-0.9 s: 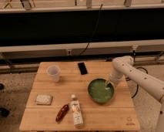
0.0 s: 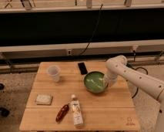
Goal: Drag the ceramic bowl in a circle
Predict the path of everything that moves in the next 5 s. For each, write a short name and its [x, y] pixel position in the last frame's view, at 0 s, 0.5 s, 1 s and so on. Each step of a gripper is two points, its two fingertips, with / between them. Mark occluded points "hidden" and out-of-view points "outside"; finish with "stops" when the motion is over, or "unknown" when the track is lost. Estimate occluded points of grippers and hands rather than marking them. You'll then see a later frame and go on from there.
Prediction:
green ceramic bowl: [96, 82] [92, 84] [90, 84] [88, 82] [89, 81] [91, 82] [90, 83] [89, 82] [89, 81] [93, 80] [95, 83]
robot's right gripper: [106, 89]/[105, 89] [103, 90]/[102, 89] [102, 88]/[100, 88] [99, 86]/[98, 86] [101, 85]/[100, 84] [101, 85]/[100, 84] [102, 86]/[100, 86] [101, 84]/[99, 84] [100, 83]/[99, 83] [105, 84]/[104, 83] [107, 86]/[106, 86]

